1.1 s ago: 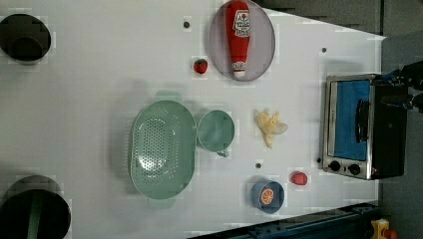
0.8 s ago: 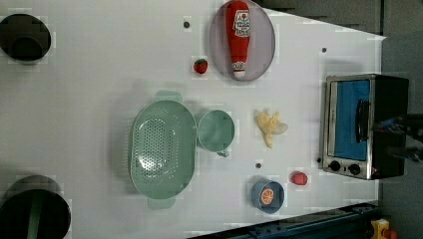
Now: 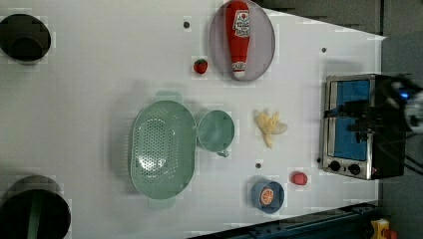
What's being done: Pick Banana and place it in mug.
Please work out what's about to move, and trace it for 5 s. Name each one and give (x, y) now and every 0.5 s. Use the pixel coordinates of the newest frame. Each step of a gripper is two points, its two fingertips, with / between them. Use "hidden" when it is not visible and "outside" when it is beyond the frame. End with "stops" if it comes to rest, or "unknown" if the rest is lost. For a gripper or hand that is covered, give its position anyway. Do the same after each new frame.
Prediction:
peeled yellow toy banana: (270, 127) (270, 127) (270, 126) (274, 121) (290, 114) (320, 107) (373, 103) (321, 118) (270, 134) (241, 128) (222, 129)
black robot gripper: (325, 114)/(348, 128) (297, 115)/(318, 116) (269, 128)/(287, 126) (266, 134)/(276, 131) (282, 127)/(292, 125) (311, 121)/(321, 120) (360, 120)/(370, 120) (308, 136)/(319, 135) (257, 150)/(269, 148) (231, 137)/(244, 138) (224, 129)/(242, 133)

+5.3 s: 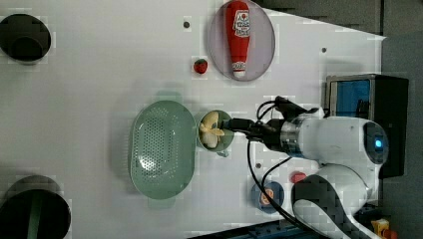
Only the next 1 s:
black robot gripper: (220, 124)/(241, 130) (286, 119)/(313, 137) outside

